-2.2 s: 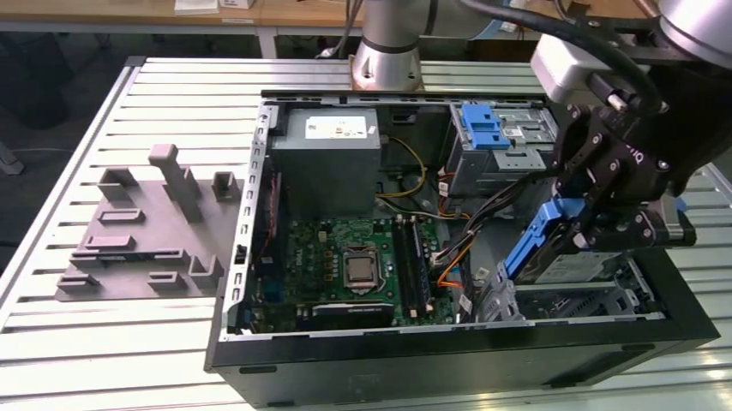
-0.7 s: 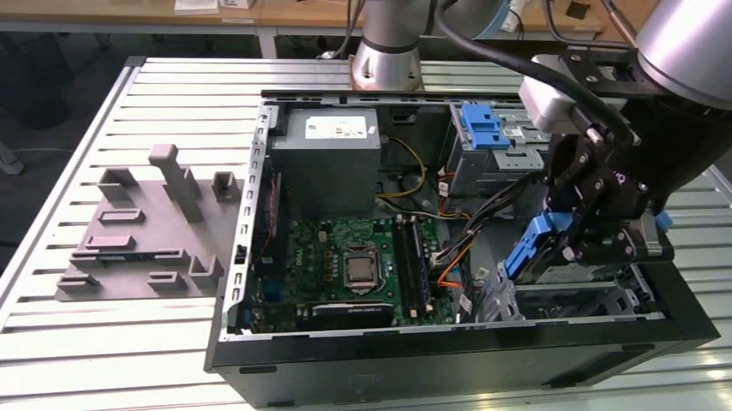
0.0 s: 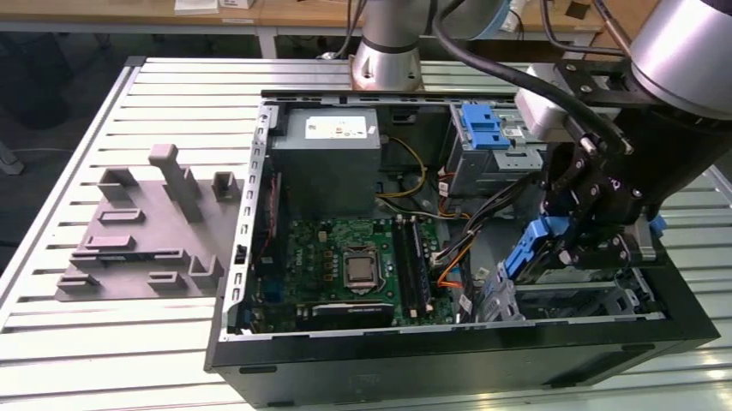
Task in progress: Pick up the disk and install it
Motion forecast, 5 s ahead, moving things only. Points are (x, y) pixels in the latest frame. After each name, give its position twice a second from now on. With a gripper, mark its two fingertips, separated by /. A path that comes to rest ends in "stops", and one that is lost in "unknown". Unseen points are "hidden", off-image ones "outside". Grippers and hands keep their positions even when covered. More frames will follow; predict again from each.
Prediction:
hard disk in blue caddy: (570, 258) (568, 260) (567, 261) (566, 262) (564, 263) (563, 266) (550, 280) (546, 285) stops
gripper: (541, 234)/(551, 259) (539, 237)/(549, 261) (537, 239)/(547, 264) (537, 239)/(547, 264) (536, 241)/(545, 266) (534, 244)/(543, 268) (533, 245)/(542, 270) (531, 239)/(545, 275) (532, 241)/(544, 273) (534, 250)/(540, 265) (537, 257)/(537, 258)

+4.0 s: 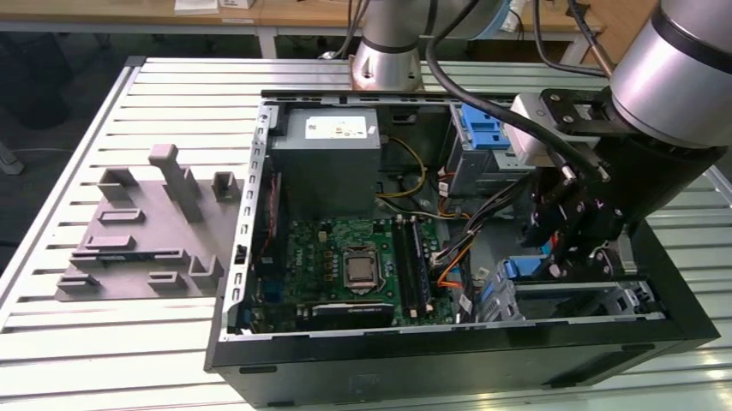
gripper: (532, 241)/(544, 273) (534, 250)/(540, 265) (537, 257)/(537, 258) (537, 257)/(537, 258) (537, 257)/(537, 258) (537, 257)/(537, 258) (546, 257)/(546, 257) (558, 256)/(558, 257) (562, 255)/(562, 256) (567, 252)/(567, 252) (582, 251)/(582, 251)

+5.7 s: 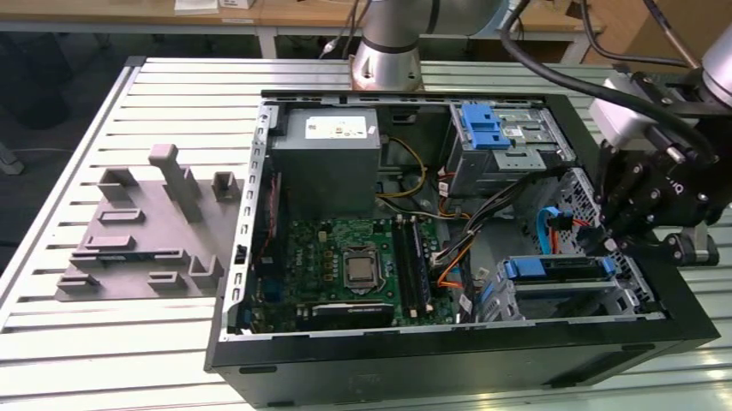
gripper: (594, 247)/(594, 247) (596, 241)/(597, 242) (594, 234)/(595, 234) (595, 231)/(595, 232) (594, 231)/(595, 232) (594, 230)/(594, 231) (591, 226)/(592, 227) (588, 220)/(591, 226) (587, 219)/(592, 230) stops

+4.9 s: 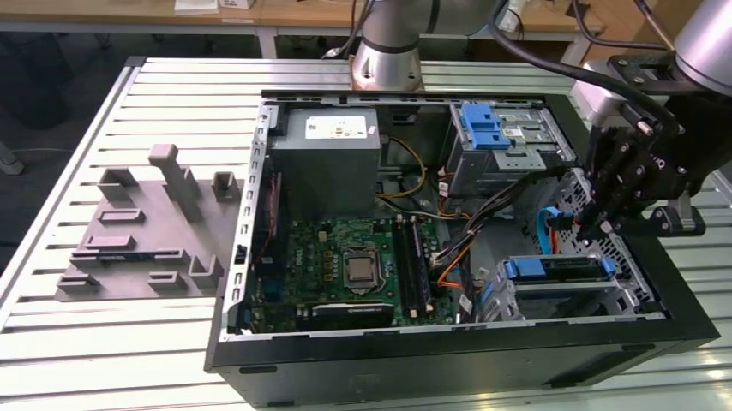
gripper: (587, 220)/(593, 233) (586, 221)/(592, 234) (587, 225)/(591, 231) (588, 226)/(590, 231) (592, 233)/(595, 238) (592, 239)/(595, 244) (590, 241)/(593, 246) (590, 241)/(593, 246) (588, 241)/(591, 246) stops

